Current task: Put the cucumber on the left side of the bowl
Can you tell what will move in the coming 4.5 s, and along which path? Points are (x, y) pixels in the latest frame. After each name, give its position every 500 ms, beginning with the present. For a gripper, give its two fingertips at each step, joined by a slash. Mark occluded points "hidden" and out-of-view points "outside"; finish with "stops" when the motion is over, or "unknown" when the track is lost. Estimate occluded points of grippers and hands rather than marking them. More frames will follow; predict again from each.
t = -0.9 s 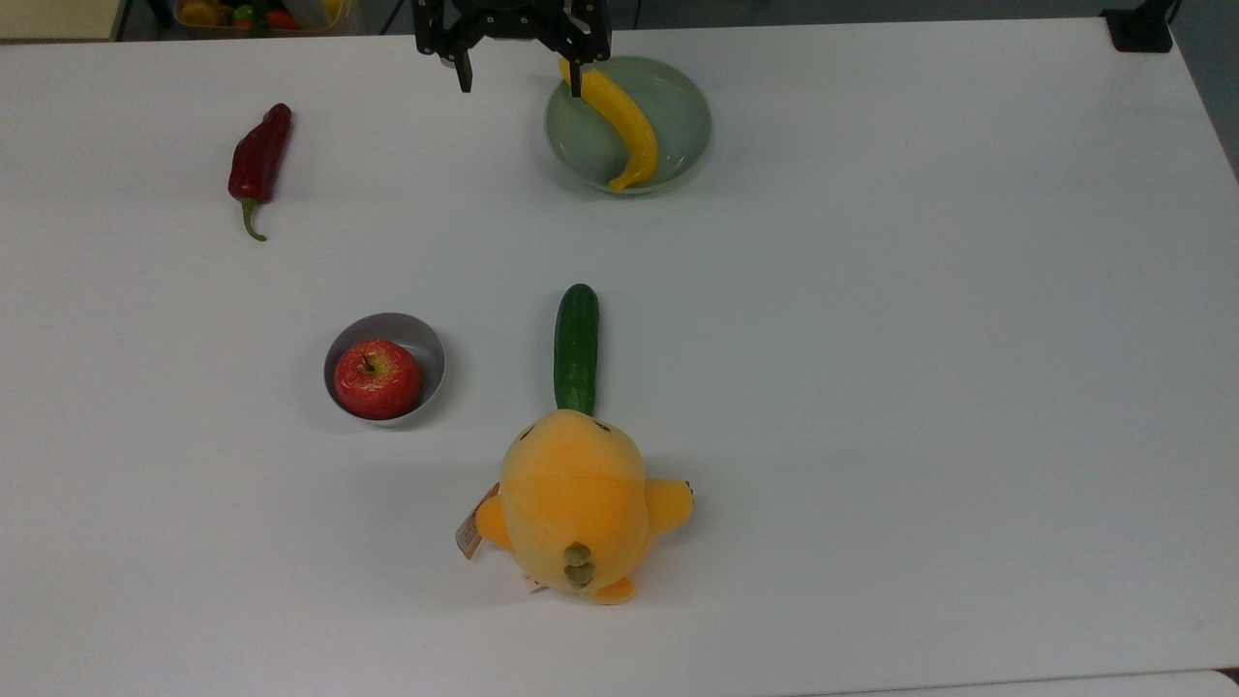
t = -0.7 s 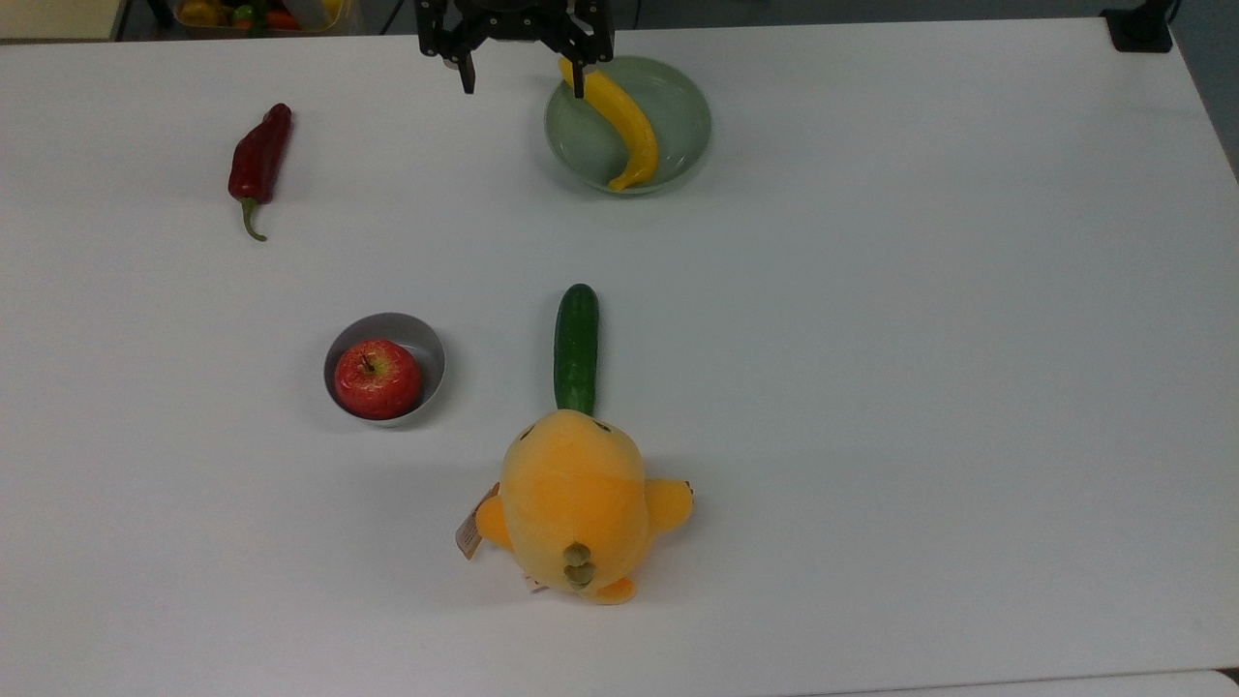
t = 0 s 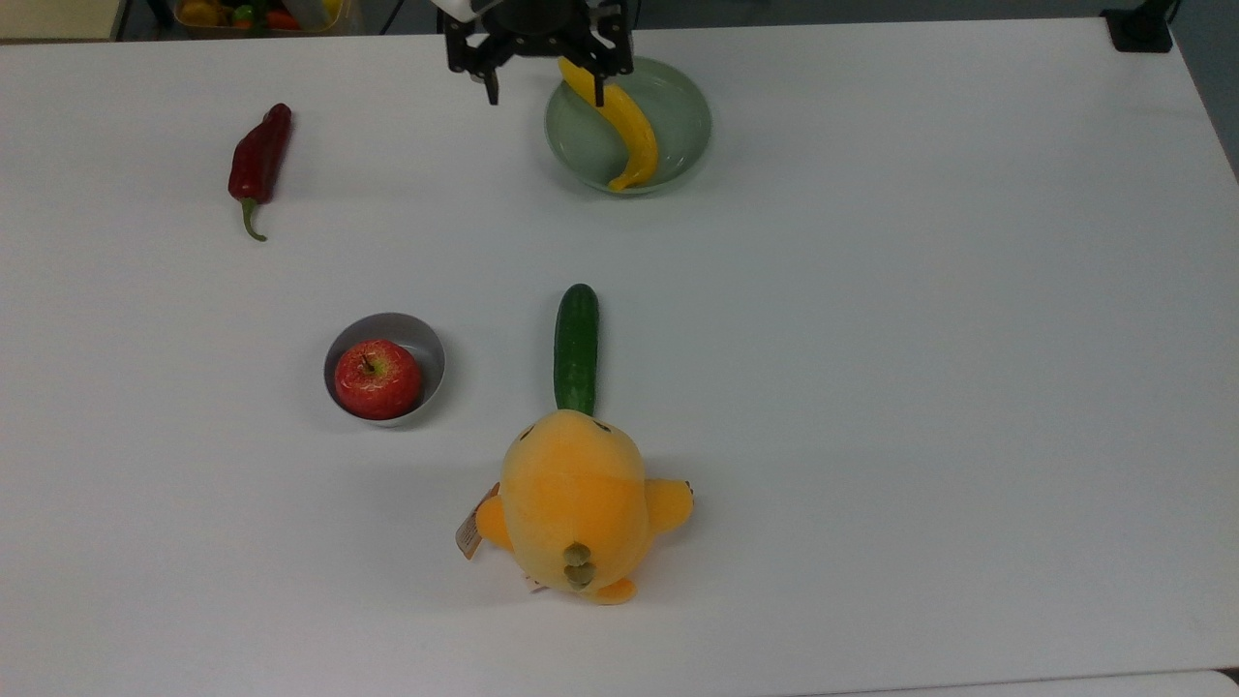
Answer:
green cucumber: (575, 358) (575, 358) (575, 358) (575, 358) (571, 358) (536, 359) (512, 358) stops
gripper: (501, 99)/(596, 100) (554, 149)/(642, 144) (548, 249)/(636, 252) (536, 324)/(618, 334) (552, 346)/(593, 351) (522, 344)/(563, 350) (488, 342)/(529, 347) (468, 332)/(548, 343) (475, 238)/(565, 255) (508, 129)/(606, 143)

